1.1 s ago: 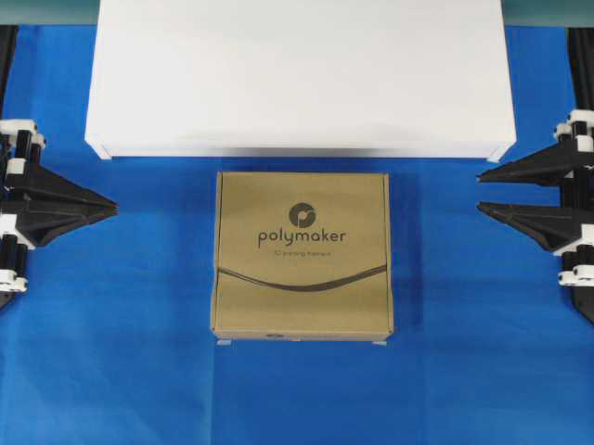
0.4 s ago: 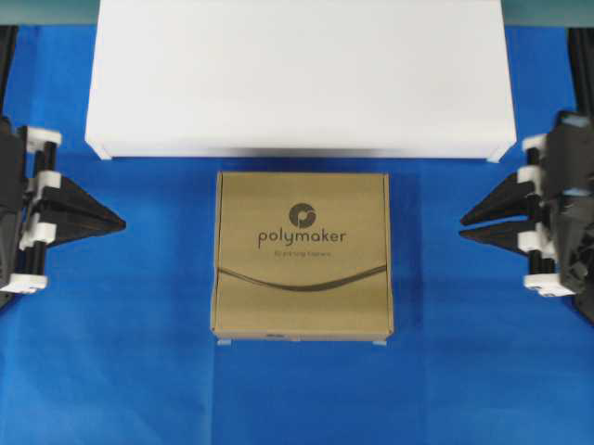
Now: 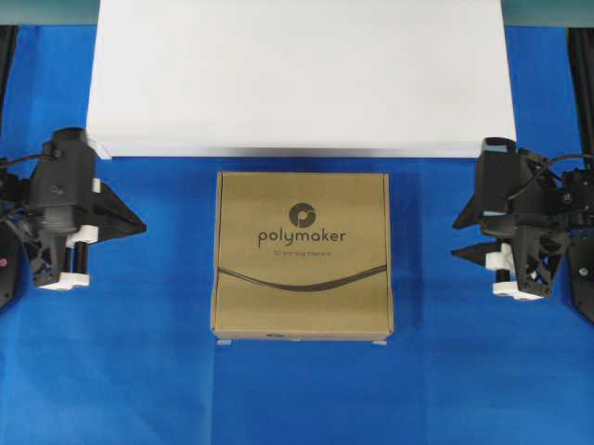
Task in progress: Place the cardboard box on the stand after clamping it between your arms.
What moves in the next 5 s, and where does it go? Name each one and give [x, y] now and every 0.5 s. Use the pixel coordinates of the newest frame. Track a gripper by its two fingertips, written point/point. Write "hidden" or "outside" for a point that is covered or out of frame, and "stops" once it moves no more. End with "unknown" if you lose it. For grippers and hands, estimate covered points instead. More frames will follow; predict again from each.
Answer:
brown cardboard box: [303, 255] [303, 255] [303, 255] [303, 255] [298, 255] [302, 251] [307, 231] [305, 220] [314, 186] [320, 137] [320, 91]
robot's left gripper: [149, 222]/[149, 229] [172, 196]/[171, 257] [192, 216]/[189, 274] [209, 221]/[207, 277] [229, 222]/[228, 277] [238, 215]/[238, 271] [238, 185]/[238, 248] [232, 165]/[232, 231] [242, 134]/[245, 199] [254, 66]/[262, 132] [255, 18]/[266, 82]
robot's right gripper: [447, 246]/[447, 235] [446, 278]/[448, 217] [419, 285]/[421, 227] [386, 282]/[387, 226] [367, 281]/[369, 226] [368, 277]/[371, 222] [382, 259]/[386, 197] [386, 250]/[390, 185] [388, 216]/[393, 153] [387, 178]/[392, 122] [385, 132]/[391, 79]

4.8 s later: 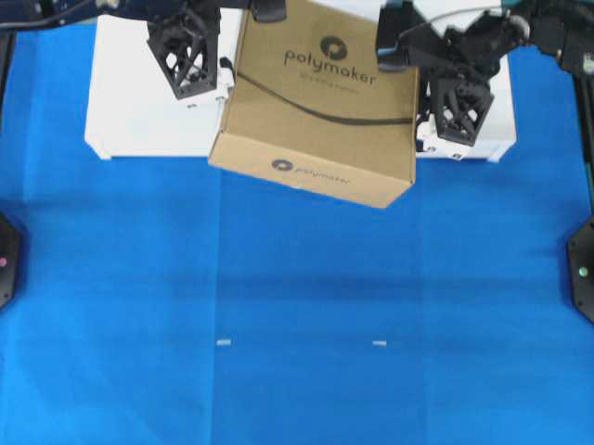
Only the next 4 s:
brown cardboard box: [322, 100] [318, 77] [313, 53] [311, 42] [313, 48] [314, 55] stops
robot's left gripper: [258, 25]/[270, 88] [242, 5]/[256, 65] outside/[263, 56] outside/[265, 53] [235, 8]/[250, 64] outside/[225, 53] outside/[183, 49] [142, 77]/[156, 147] [107, 130]/[110, 201]
robot's right gripper: [386, 152]/[394, 100] [372, 83]/[378, 28] [375, 75]/[377, 23] [373, 69]/[373, 18] [381, 83]/[384, 32] [393, 72]/[401, 21] [435, 68]/[452, 13] [464, 111]/[489, 50] [534, 160]/[543, 96]

